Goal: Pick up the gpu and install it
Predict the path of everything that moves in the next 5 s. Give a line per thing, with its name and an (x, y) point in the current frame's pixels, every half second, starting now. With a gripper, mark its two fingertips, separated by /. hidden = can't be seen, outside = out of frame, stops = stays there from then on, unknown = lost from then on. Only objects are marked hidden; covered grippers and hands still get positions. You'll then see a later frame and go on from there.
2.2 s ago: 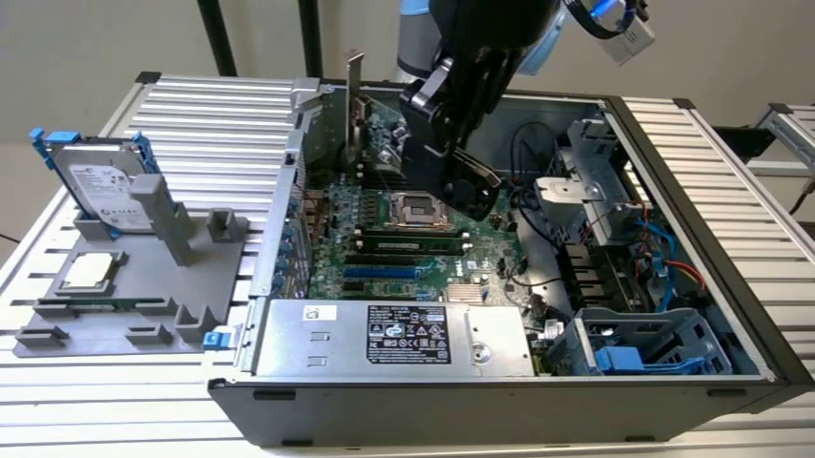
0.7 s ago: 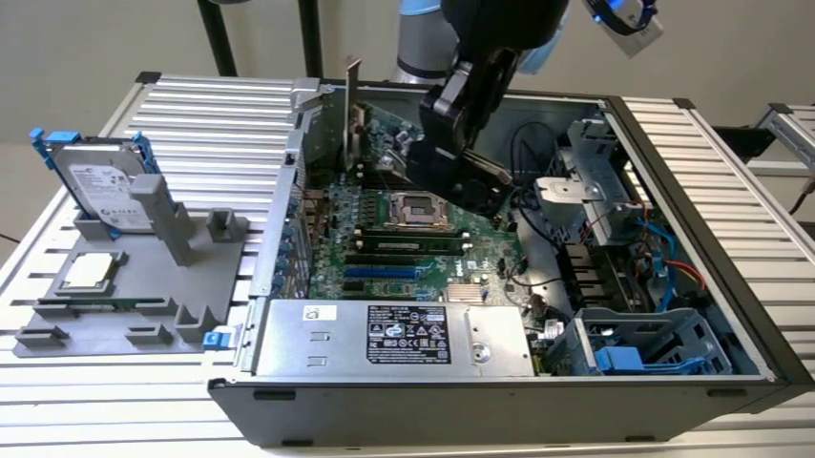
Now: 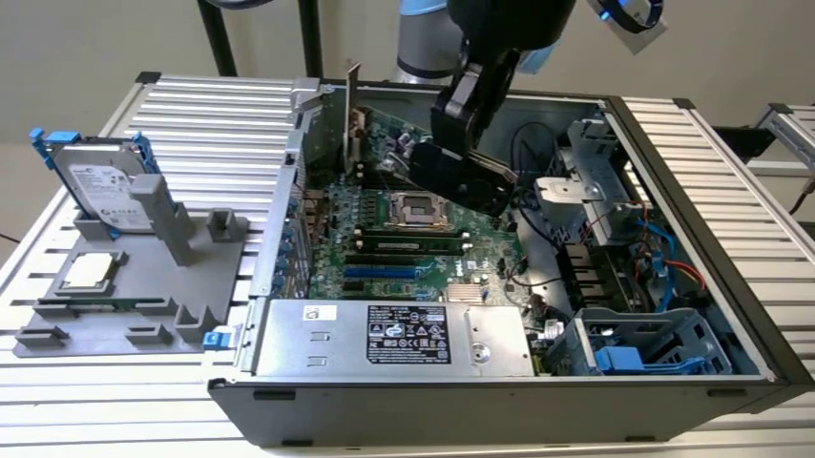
graphics card with black cooler: (433, 155) (435, 156) (438, 157) (440, 158) (443, 160) (445, 161) (447, 162) (449, 164) stops
gripper: (456, 166)/(456, 166) (459, 166)/(459, 166) (464, 167)/(464, 167) (468, 167)/(468, 167) (472, 168)/(472, 168) (476, 168)/(476, 168) (478, 169)/(478, 169) stops

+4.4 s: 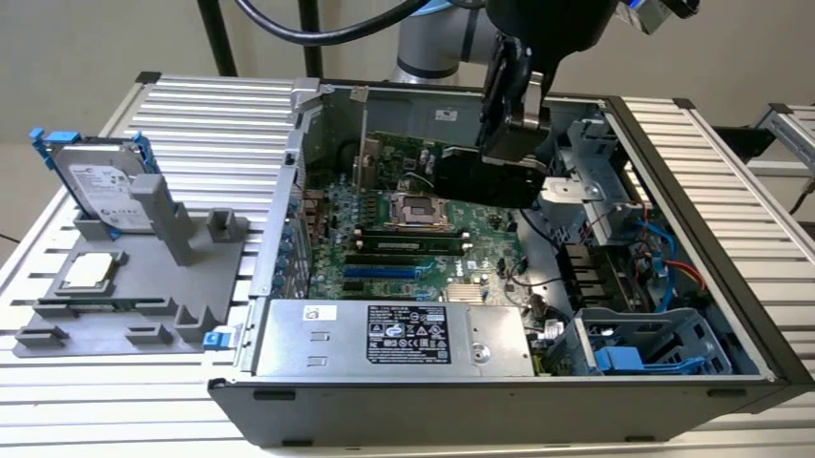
graphics card with black cooler: (451, 167) (451, 167) (452, 168) (452, 169) (451, 172) (451, 175) (450, 178) (450, 181) (448, 184) stops
gripper: (482, 170)/(482, 170) (483, 170)/(483, 170) (483, 170)/(483, 170) (483, 171)/(483, 171) (485, 173)/(485, 173) (484, 177)/(484, 177) (482, 181)/(482, 181) (480, 185)/(480, 185) stops

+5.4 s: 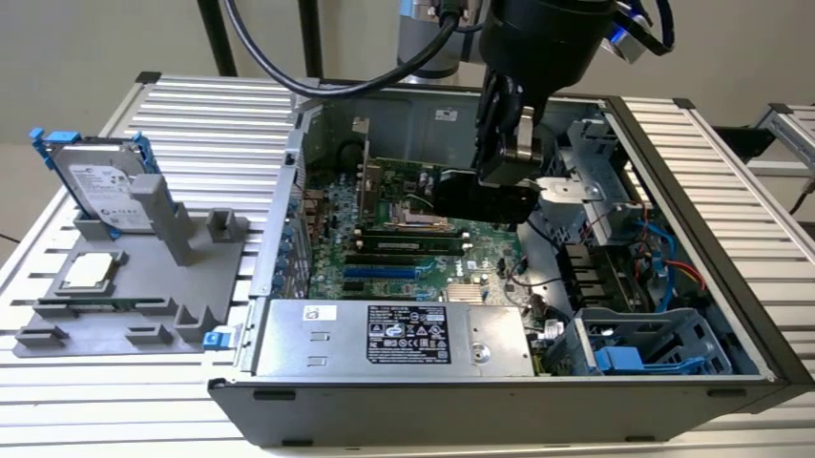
graphics card with black cooler: (447, 188) (447, 188) (446, 191) (446, 195) (445, 198) (444, 201) (443, 203) (443, 205) stops
gripper: (479, 190)/(479, 190) (479, 190)/(479, 190) (478, 192)/(478, 192) (477, 196)/(477, 196) (476, 199)/(476, 200) (475, 202)/(475, 202) (475, 204)/(475, 204) (474, 207)/(474, 207) (474, 209)/(474, 209) stops

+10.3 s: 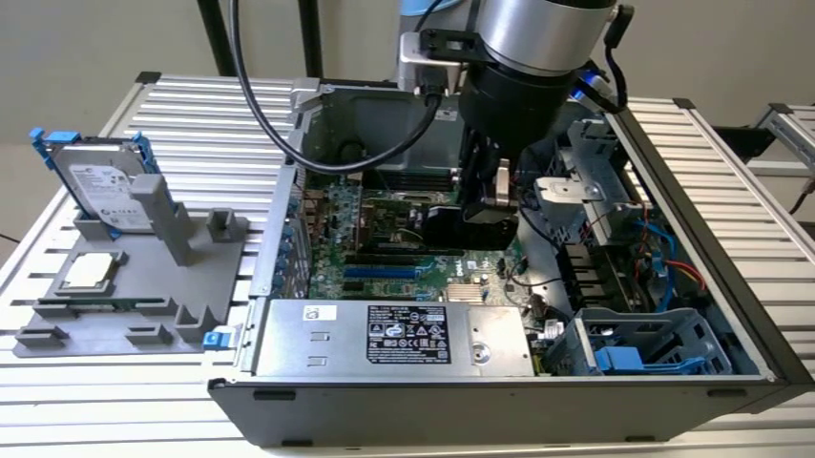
graphics card with black cooler: (436, 221) (435, 223) (434, 226) (433, 228) (433, 230) (433, 231) stops
gripper: (464, 223)/(464, 223) (463, 224)/(463, 224) (461, 228)/(461, 228) (460, 230)/(460, 230) (460, 232)/(460, 232) (459, 232)/(459, 232) (459, 233)/(459, 233) stops

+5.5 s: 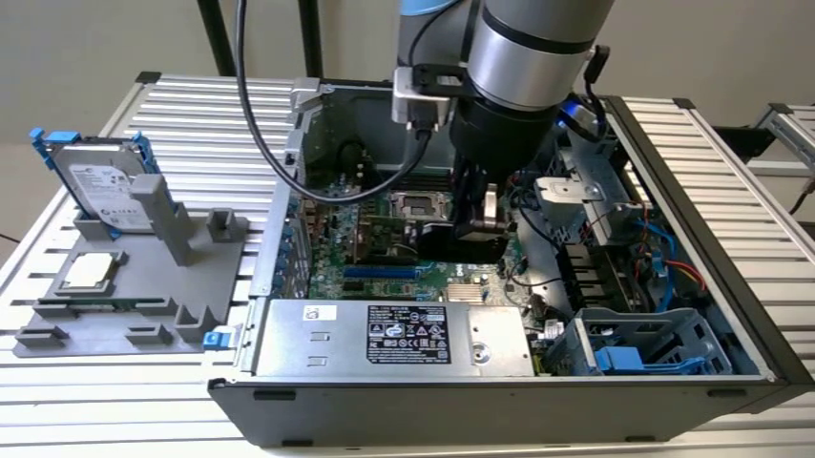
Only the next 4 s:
graphics card with black cooler: (430, 238) (428, 239) (424, 241) (420, 242) (418, 244) (415, 244) (412, 244) (407, 244) (402, 245)
gripper: (457, 239)/(457, 239) (454, 240)/(454, 240) (450, 242)/(450, 242) (447, 244)/(447, 244) (444, 245)/(444, 245) (441, 244)/(441, 244) (437, 243)/(437, 243) (432, 245)/(432, 245) (426, 245)/(426, 245)

